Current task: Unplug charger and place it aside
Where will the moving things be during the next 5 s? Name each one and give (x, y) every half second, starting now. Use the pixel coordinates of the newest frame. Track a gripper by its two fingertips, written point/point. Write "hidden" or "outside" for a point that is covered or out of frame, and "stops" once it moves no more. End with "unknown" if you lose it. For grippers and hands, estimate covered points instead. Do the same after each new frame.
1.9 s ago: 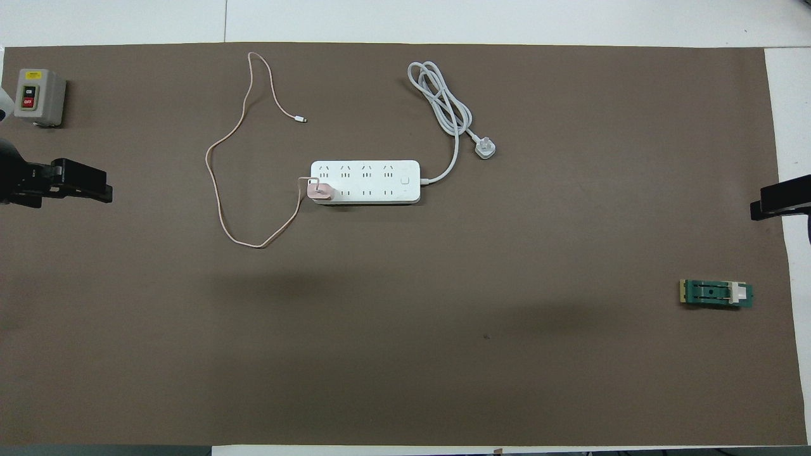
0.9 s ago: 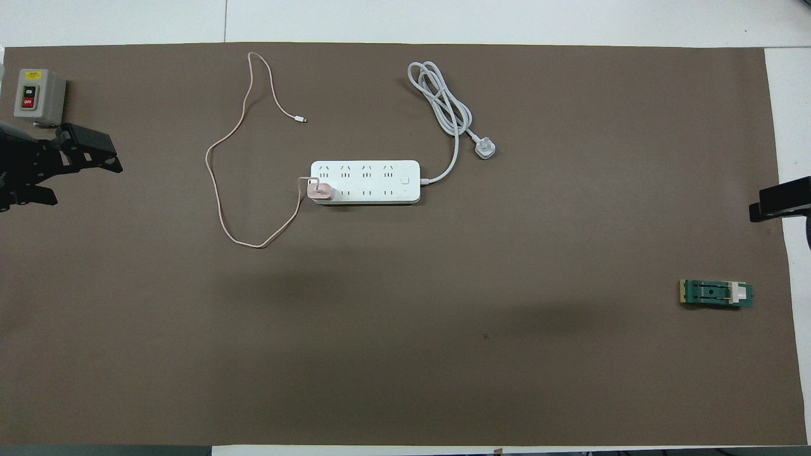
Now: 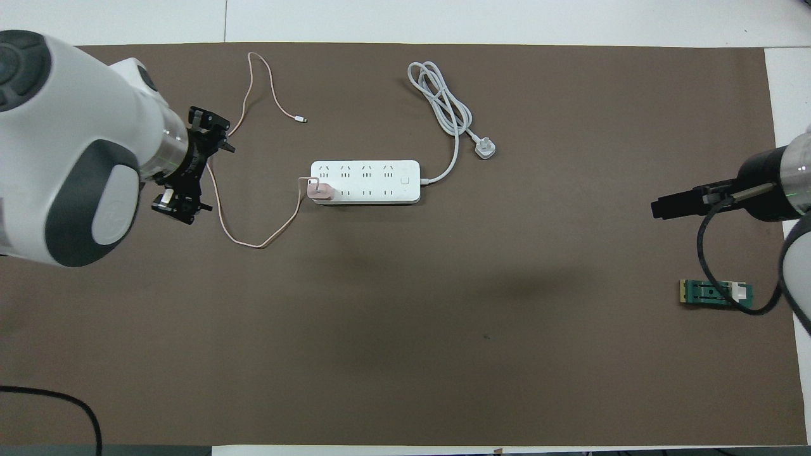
robot's left gripper: (251, 148)/(237, 201) (286, 152)/(285, 202) (308, 161)/(310, 207) (313, 162)/(314, 207) (322, 172)/(323, 215) (323, 183)/(324, 208) (323, 184)/(323, 199) stops
robot's right gripper: (677, 190)/(624, 206) (587, 172)/(549, 201) (514, 165)/(489, 205) (459, 166)/(438, 206) (430, 168)/(412, 210) (424, 168)/(409, 210) (420, 169)/(411, 212) (417, 169)/(408, 212) (409, 157)/(400, 201) (396, 172)/(392, 215) (404, 159)/(402, 204)

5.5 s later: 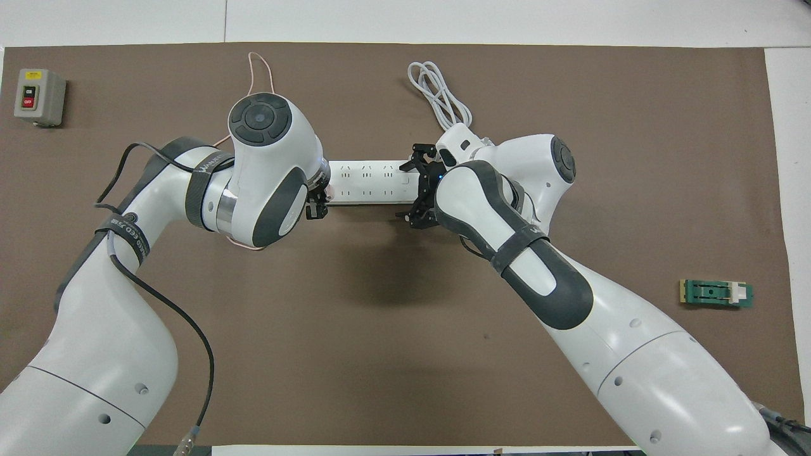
pink charger with cable: (321, 191) (321, 191) (321, 191) (321, 191) (321, 191) (321, 191) (321, 191) (319, 191) (312, 192) (300, 194) (264, 194)
robot's left gripper: (323, 184)/(323, 199) (323, 184)/(323, 199) (322, 184)/(323, 199) (322, 184)/(323, 199) (322, 184)/(323, 199) (322, 184)/(323, 199) (322, 184)/(323, 199) (322, 184)/(322, 199) (303, 186)/(304, 203) (304, 185)/(299, 202) (266, 185)/(252, 198)

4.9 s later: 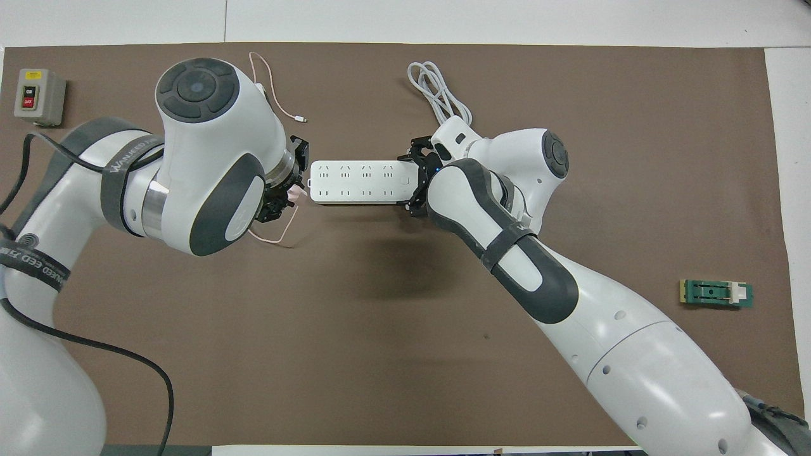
pink charger with cable: (289, 194) (197, 195) (159, 216) (162, 250) (169, 276) (167, 278) (159, 280) stops
robot's left gripper: (280, 185)/(268, 199) (217, 193)/(200, 200) (163, 219)/(146, 221) (168, 256)/(154, 257) (175, 278)/(162, 278) (177, 281)/(153, 282) (129, 279)/(89, 284) (75, 251)/(29, 260) (23, 225)/outside (10, 207)/outside (60, 193)/outside
robot's right gripper: (402, 161)/(401, 200) (402, 161)/(401, 200) (402, 161)/(401, 200) (400, 159)/(398, 201) (385, 152)/(380, 196) (398, 145)/(392, 192) (456, 143)/(443, 191) (521, 150)/(496, 195) (619, 136)/(585, 181) (691, 148)/(649, 181) (760, 185)/(701, 200)

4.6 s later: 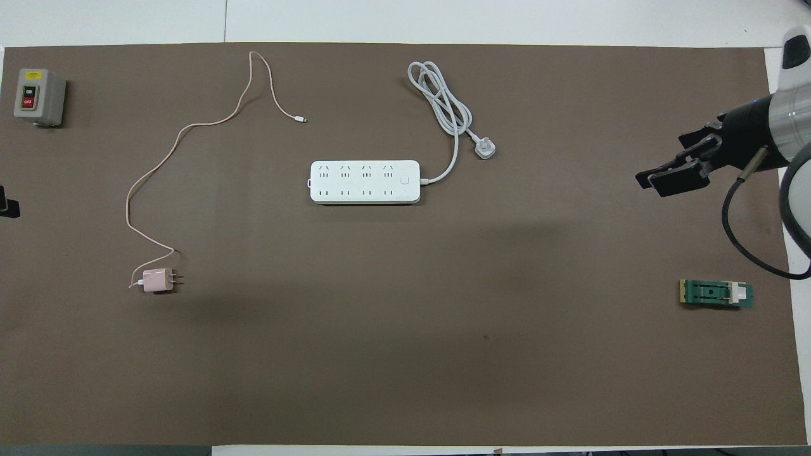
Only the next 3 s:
robot's left gripper: (12, 201)/outside (67, 194)/outside (79, 199)/(9, 205) (98, 203)/(29, 207) (96, 193)/(27, 197) stops
robot's right gripper: (701, 155)/(656, 184) (776, 190)/(715, 203) outside/(748, 225) outside/(774, 240) outside/(765, 235) stops

